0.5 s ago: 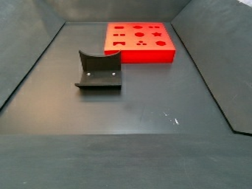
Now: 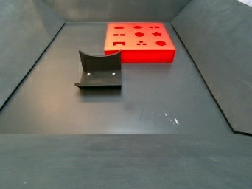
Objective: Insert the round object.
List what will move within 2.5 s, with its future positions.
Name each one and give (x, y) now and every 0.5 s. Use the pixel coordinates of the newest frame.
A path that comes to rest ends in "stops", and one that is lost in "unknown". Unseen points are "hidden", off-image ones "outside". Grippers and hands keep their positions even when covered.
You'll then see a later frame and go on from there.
green cylinder: hidden hidden (135, 4) (137, 11) (139, 18) (140, 24)

